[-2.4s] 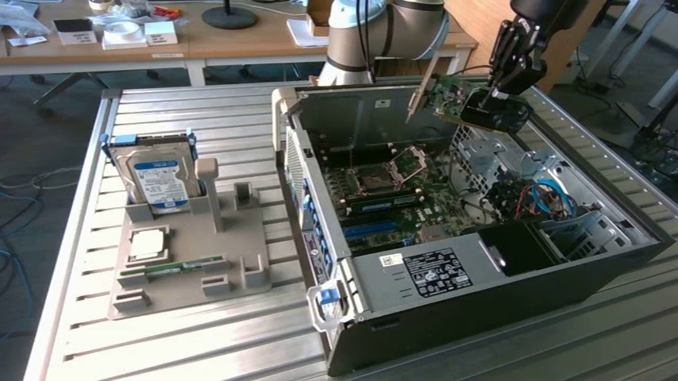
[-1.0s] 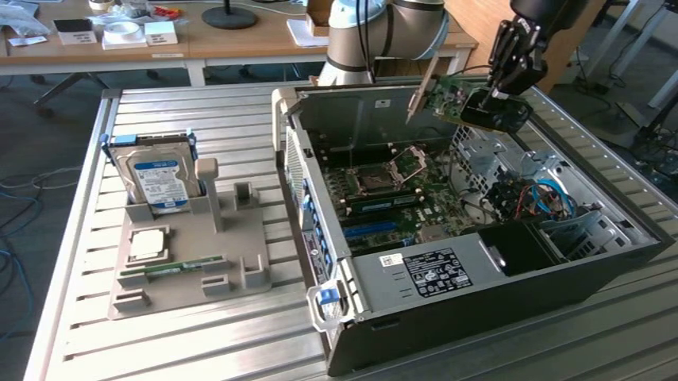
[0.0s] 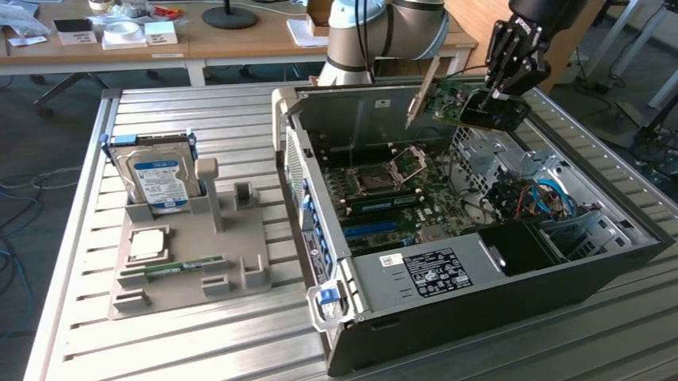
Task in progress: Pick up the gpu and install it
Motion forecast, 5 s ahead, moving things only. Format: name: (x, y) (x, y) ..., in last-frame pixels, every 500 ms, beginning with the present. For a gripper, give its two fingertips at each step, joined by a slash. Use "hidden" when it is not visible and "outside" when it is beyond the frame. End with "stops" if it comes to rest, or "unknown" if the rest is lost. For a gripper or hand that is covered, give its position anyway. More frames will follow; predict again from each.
graphics card with metal bracket: (469, 104) (469, 104) (468, 105) (468, 106) (468, 106) (468, 107) (468, 108) (468, 110) (467, 112) (461, 114) (456, 115)
gripper: (485, 100)/(488, 107) (484, 101)/(488, 108) (484, 101)/(488, 108) (483, 102)/(488, 109) (482, 102)/(488, 109) (482, 103)/(489, 110) (481, 103)/(488, 110) (481, 105)/(488, 112) (480, 106)/(487, 113) (474, 108)/(480, 115) (469, 109)/(475, 116)

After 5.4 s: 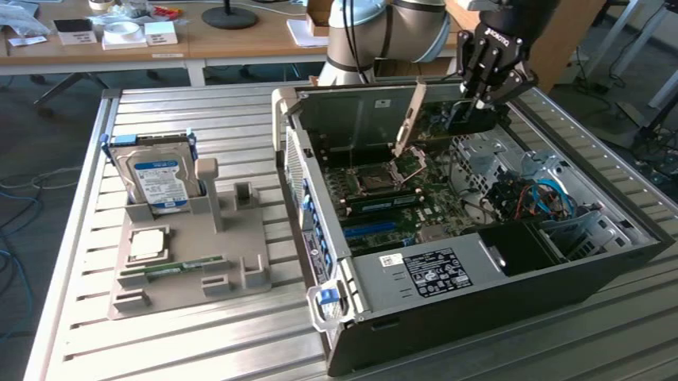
graphics card with metal bracket: (450, 116) (448, 118) (445, 120) (444, 121) (443, 122) (443, 122) (443, 123) (443, 124) (443, 124) (441, 126) (439, 130)
gripper: (464, 110)/(471, 117) (462, 110)/(468, 117) (459, 112)/(466, 119) (457, 114)/(464, 121) (457, 114)/(464, 121) (457, 115)/(463, 122) (456, 116)/(463, 123) (456, 117)/(463, 124) (456, 117)/(463, 124) (456, 118)/(462, 125) (454, 123)/(460, 130)

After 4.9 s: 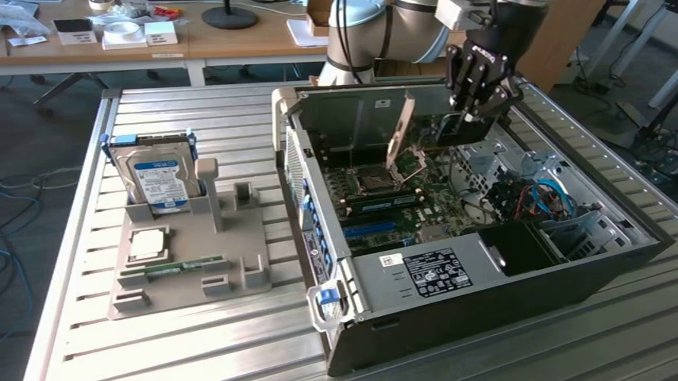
graphics card with metal bracket: (440, 129) (439, 131) (438, 133) (437, 135) (437, 137) (436, 139) (434, 142) (432, 144) stops
gripper: (454, 122)/(461, 129) (452, 127)/(459, 134) (452, 127)/(459, 134) (452, 128)/(458, 135) (451, 130)/(457, 137) (450, 132)/(456, 140) (450, 135)/(456, 142) stops

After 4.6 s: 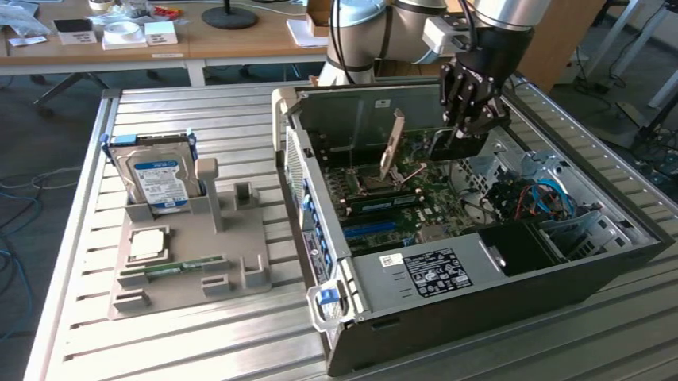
graphics card with metal bracket: (431, 145) (427, 146) (423, 146) (419, 147) (414, 147) (410, 147) (409, 149) (409, 151) (410, 153) (407, 154) (404, 156)
gripper: (448, 137)/(454, 145) (445, 138)/(451, 145) (440, 138)/(445, 146) (435, 139)/(441, 146) (432, 139)/(437, 147) (427, 140)/(433, 148) (427, 141)/(432, 149) (428, 144)/(434, 151) (428, 145)/(433, 153) (424, 146)/(430, 154) (423, 148)/(428, 156)

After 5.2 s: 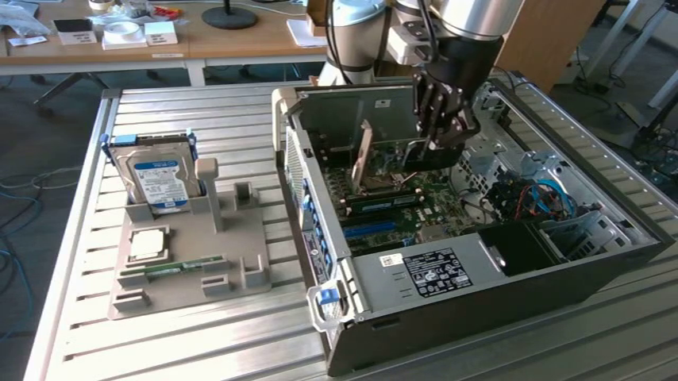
graphics card with metal bracket: (403, 157) (401, 160) (400, 162) (400, 163) (399, 167) (397, 171) (396, 173) (397, 174) (397, 176) (396, 178) (394, 180)
gripper: (422, 149)/(427, 157) (420, 152)/(426, 160) (420, 152)/(425, 160) (420, 154)/(425, 162) (418, 159)/(423, 167) (416, 162)/(421, 170) (415, 164)/(420, 172) (415, 165)/(420, 173) (416, 167)/(421, 175) stops

